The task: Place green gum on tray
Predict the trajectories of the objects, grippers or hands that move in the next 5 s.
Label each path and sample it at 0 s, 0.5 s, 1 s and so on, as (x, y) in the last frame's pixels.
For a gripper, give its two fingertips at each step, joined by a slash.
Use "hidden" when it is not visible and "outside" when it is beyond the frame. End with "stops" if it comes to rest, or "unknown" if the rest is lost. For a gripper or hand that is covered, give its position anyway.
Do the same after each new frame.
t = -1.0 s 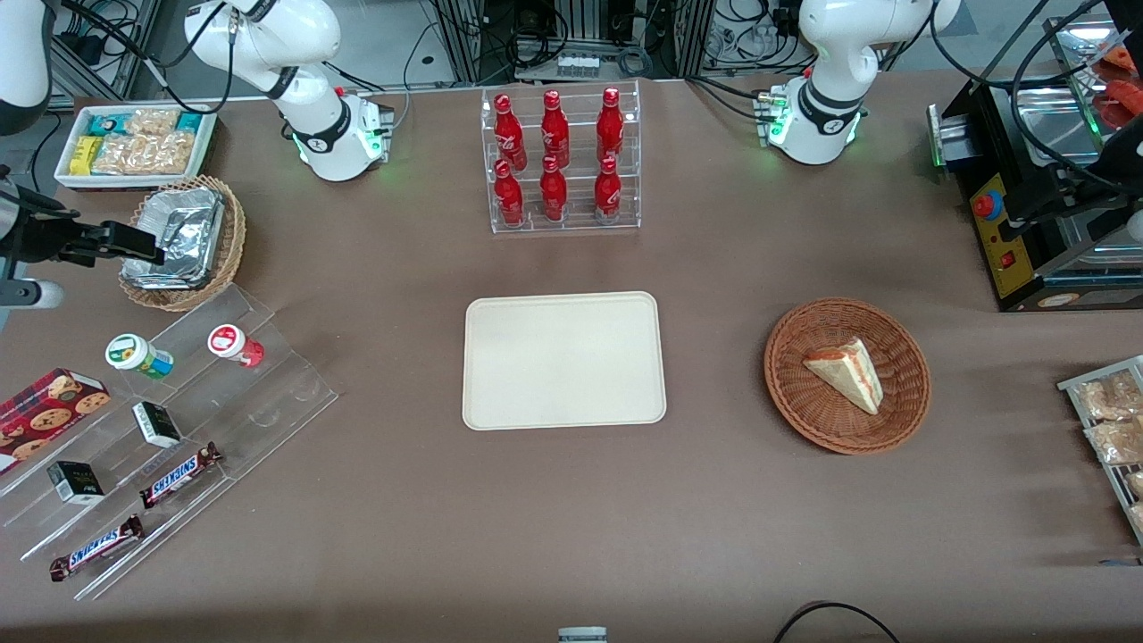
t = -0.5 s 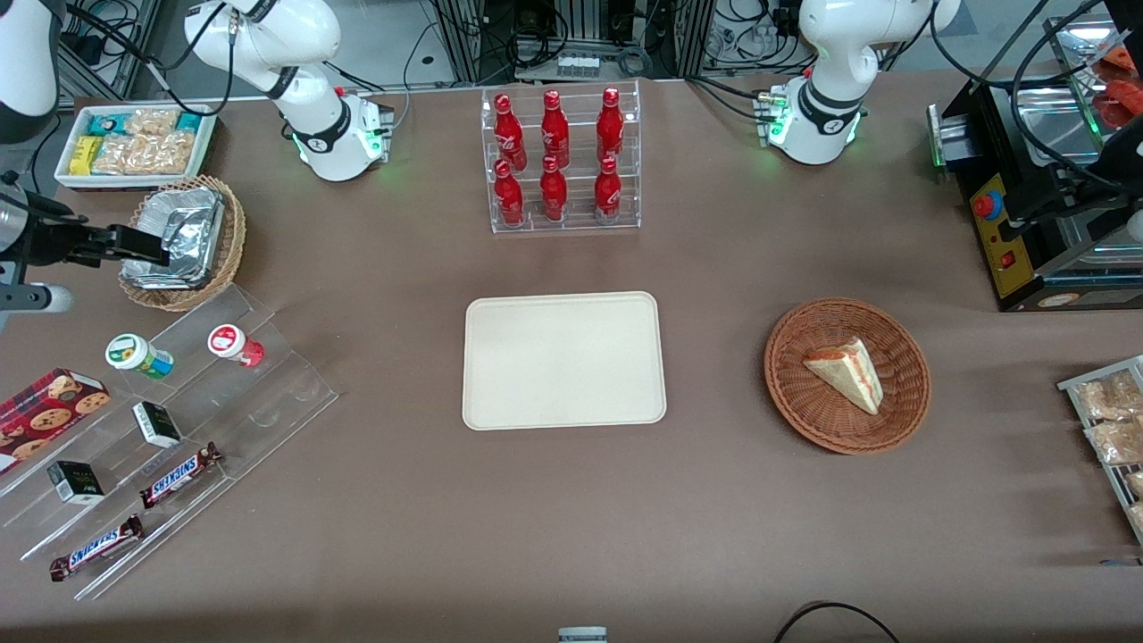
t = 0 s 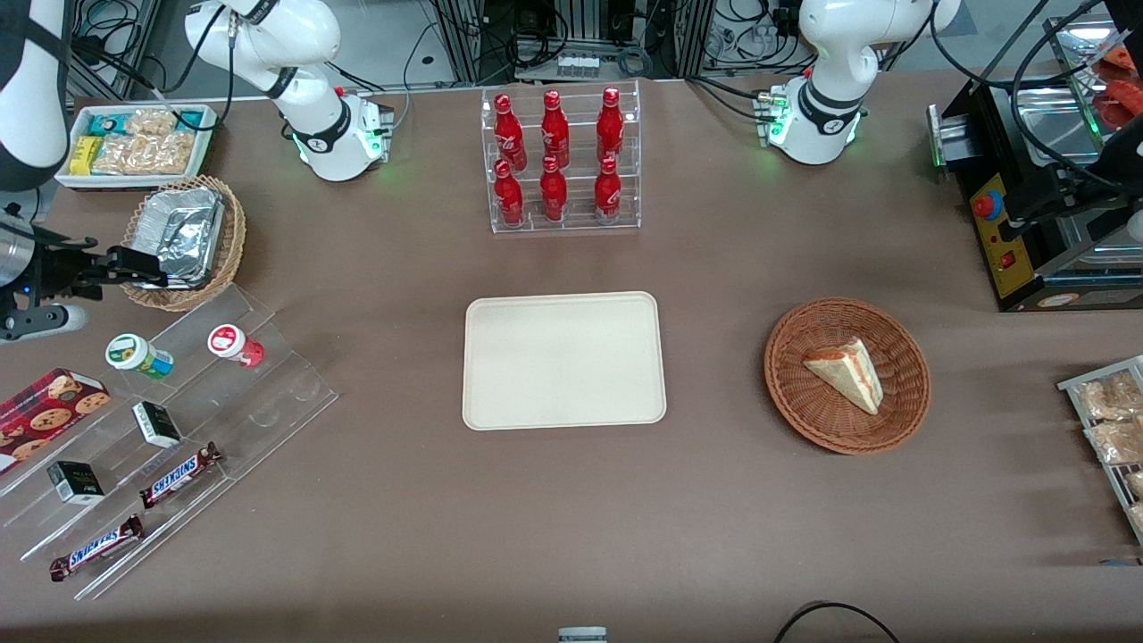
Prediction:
green gum bottle with white lid: (139, 355) (139, 355) (139, 355) (139, 355) (139, 355) (136, 351) (197, 349) (329, 349) hidden hidden hidden
gripper: (102, 294)/(163, 282) (81, 339)/(136, 306) (82, 367)/(133, 328) (96, 369)/(144, 332) (111, 368)/(152, 337) (115, 362)/(144, 339) (157, 356)/(191, 334) (314, 348)/(347, 334) (449, 347)/(482, 342) (516, 355)/(547, 354) (533, 354)/(563, 353)

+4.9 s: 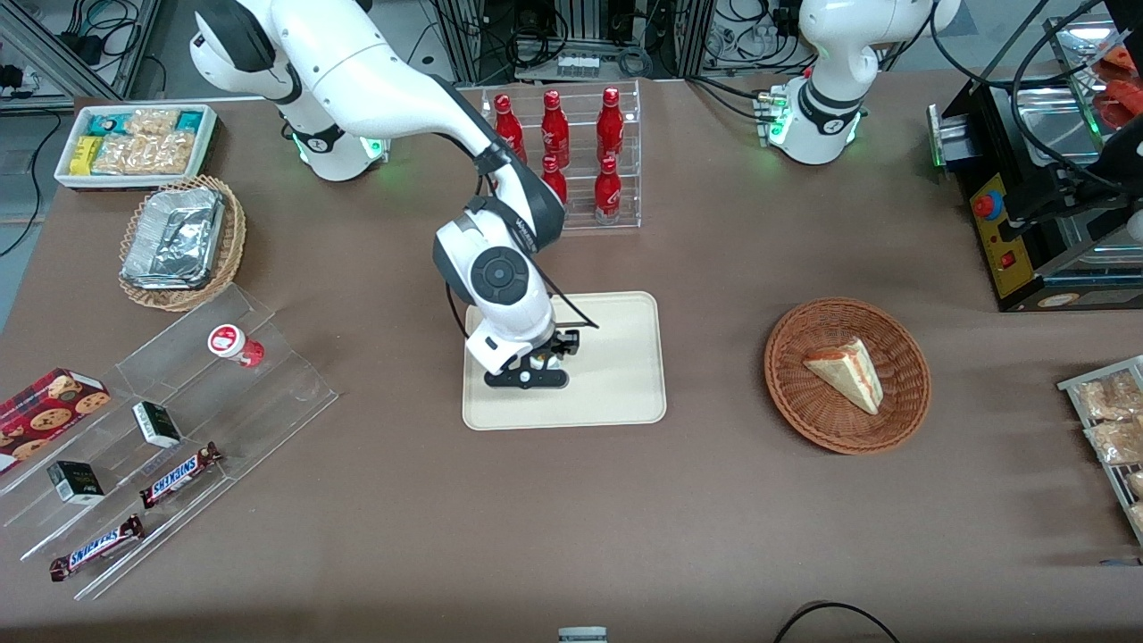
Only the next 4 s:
gripper: (530, 356)/(560, 356) (541, 354)/(570, 353) (544, 358)/(573, 358) (530, 362)/(577, 359) (534, 360)/(581, 356) (528, 348)/(578, 344) (486, 333)/(540, 325) (374, 334)/(434, 326) (278, 340)/(337, 340)

